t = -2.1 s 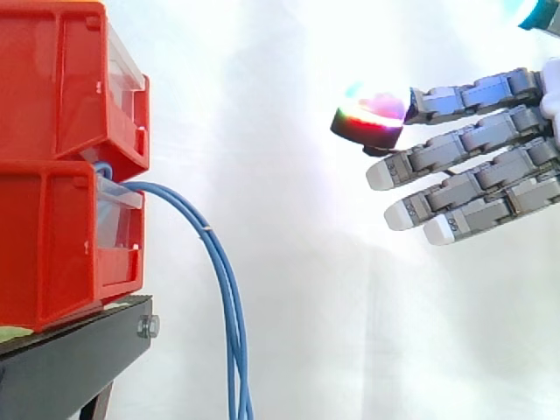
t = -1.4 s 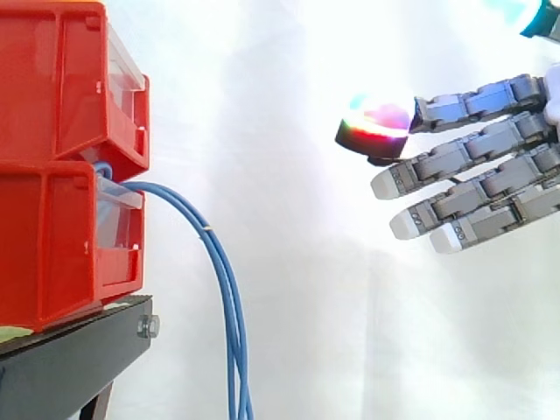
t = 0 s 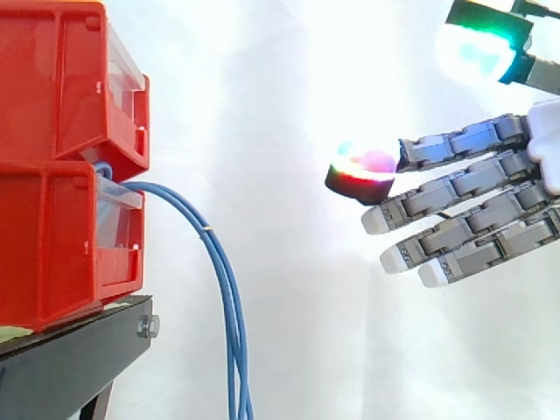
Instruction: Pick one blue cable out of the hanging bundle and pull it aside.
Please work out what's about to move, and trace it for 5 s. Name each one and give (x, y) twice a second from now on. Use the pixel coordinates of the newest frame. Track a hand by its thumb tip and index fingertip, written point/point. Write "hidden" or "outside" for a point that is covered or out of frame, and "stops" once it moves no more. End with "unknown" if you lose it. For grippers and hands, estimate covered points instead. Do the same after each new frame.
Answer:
blue cable: (223, 259) (223, 259) (223, 259) (223, 259) (223, 259) (223, 259) (223, 259) (213, 261) (224, 259) (230, 257) (241, 254)
blue cable with tape marker: (222, 258) (222, 258) (222, 258) (222, 258) (222, 258) (222, 258) (222, 258) (213, 260) (225, 257) (230, 256) (241, 253)
blue cable: (217, 264) (217, 264) (217, 264) (217, 264) (217, 264) (217, 264) (217, 264) (205, 264) (218, 263) (223, 262) (233, 259)
five-fingered robot hand: (448, 53)/(348, 157) (443, 54)/(347, 156) (437, 44)/(343, 141) (421, 61)/(331, 153) (402, 99)/(313, 187) (373, 165)/(286, 254) (346, 227)/(259, 314) (272, 278)/(174, 354) (259, 249)/(166, 321) (242, 231)/(161, 317) (252, 227)/(181, 312)

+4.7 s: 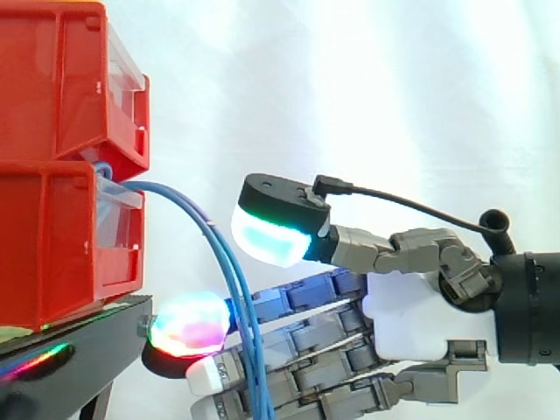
blue cable: (234, 257) (247, 252) (280, 232) (306, 221) (316, 203) (316, 191) (320, 186) (326, 182) (333, 178) (328, 162) (327, 146)
blue cable with tape marker: (233, 255) (246, 251) (278, 232) (302, 222) (311, 204) (311, 191) (315, 187) (321, 184) (326, 181) (317, 168) (311, 147)
blue cable: (225, 261) (239, 257) (263, 251) (286, 241) (298, 221) (305, 200) (311, 192) (316, 188) (322, 183) (313, 171) (306, 160)
clear plastic bin flap: (118, 214) (118, 214) (118, 214) (118, 214) (118, 214) (118, 214) (118, 214) (118, 214) (118, 214) (119, 212) (118, 253)
five-fingered robot hand: (245, 236)/(168, 322) (256, 220)/(189, 305) (272, 174)/(217, 237) (284, 165)/(237, 223) (281, 151)/(240, 196) (280, 143)/(239, 179) (279, 130)/(241, 171) (277, 115)/(243, 166) (276, 100)/(246, 160) (277, 100)/(250, 144) (286, 100)/(254, 130)

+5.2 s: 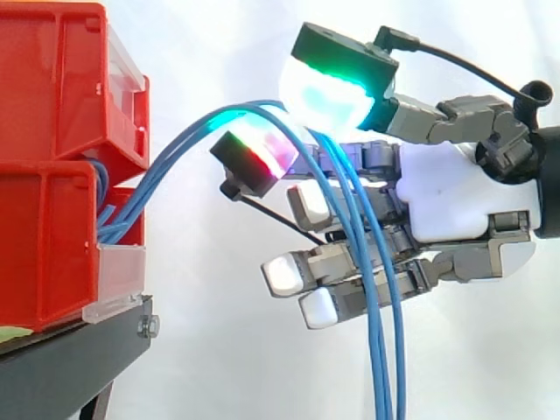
blue cable: (327, 143) (314, 163) (300, 176) (310, 188) (326, 169) (315, 172) (314, 177) (320, 183) (325, 182) (327, 185) (330, 192)
blue cable with tape marker: (312, 138) (306, 162) (298, 176) (301, 188) (303, 172) (305, 172) (308, 178) (312, 188) (321, 181) (326, 185) (301, 216)
blue cable: (306, 157) (301, 174) (288, 185) (293, 193) (298, 171) (298, 179) (296, 197) (293, 221) (231, 275) (203, 290) (204, 290)
five-fingered robot hand: (291, 95)/(255, 125) (286, 123)/(257, 157) (290, 153)/(263, 189) (300, 168)/(268, 193) (303, 148)/(271, 167) (301, 137)/(270, 177) (304, 146)/(274, 185) (309, 167)/(283, 191) (350, 206)/(286, 190) (328, 179)/(294, 195) (348, 203)/(299, 204)

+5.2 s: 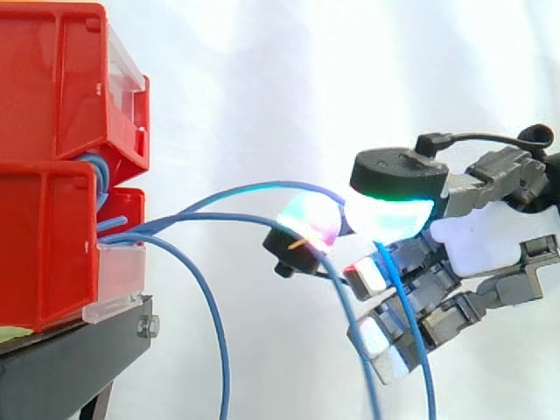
blue cable: (332, 195) (336, 207) (336, 206) (337, 205) (323, 239) (313, 259) stops
blue cable with tape marker: (288, 231) (219, 286) stops
five-fingered robot hand: (361, 220)/(300, 208) (318, 176)/(305, 219) (321, 182)/(308, 218) (323, 189)/(311, 217) (337, 234)/(324, 260) (345, 261)/(330, 286) stops

